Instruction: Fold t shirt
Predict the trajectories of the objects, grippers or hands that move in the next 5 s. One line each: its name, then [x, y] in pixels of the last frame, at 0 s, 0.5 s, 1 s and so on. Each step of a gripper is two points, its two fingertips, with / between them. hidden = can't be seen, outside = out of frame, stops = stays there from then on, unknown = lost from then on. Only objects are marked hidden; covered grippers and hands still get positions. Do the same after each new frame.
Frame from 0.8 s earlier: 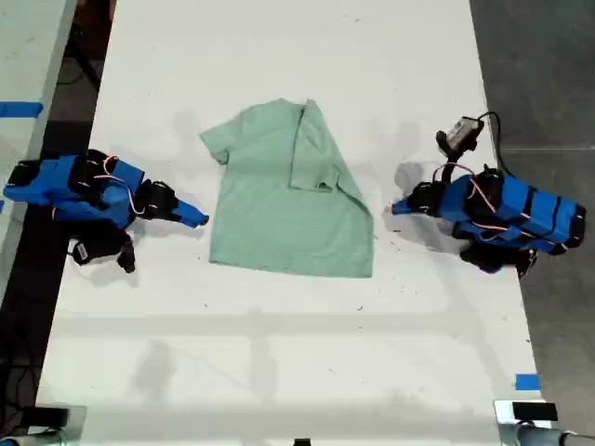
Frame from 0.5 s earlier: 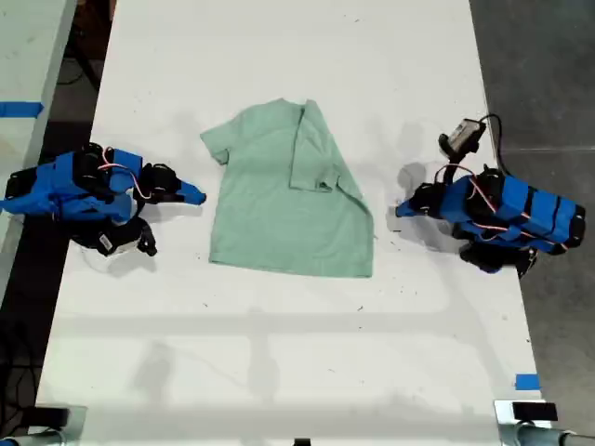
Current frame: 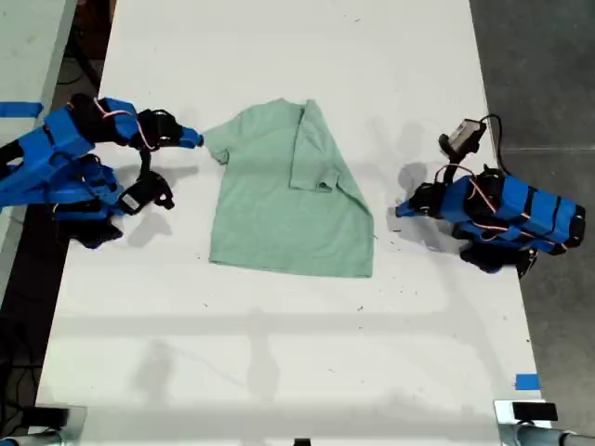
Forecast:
robot's left gripper: [203, 143]/[205, 142] [211, 124]/[228, 124] [207, 131]/[222, 129] [211, 126]/[211, 126] [270, 137]/[271, 137] [290, 156]/[304, 156] [228, 112]/[228, 112] [219, 188]/[219, 188] [210, 190]/[210, 190] stops

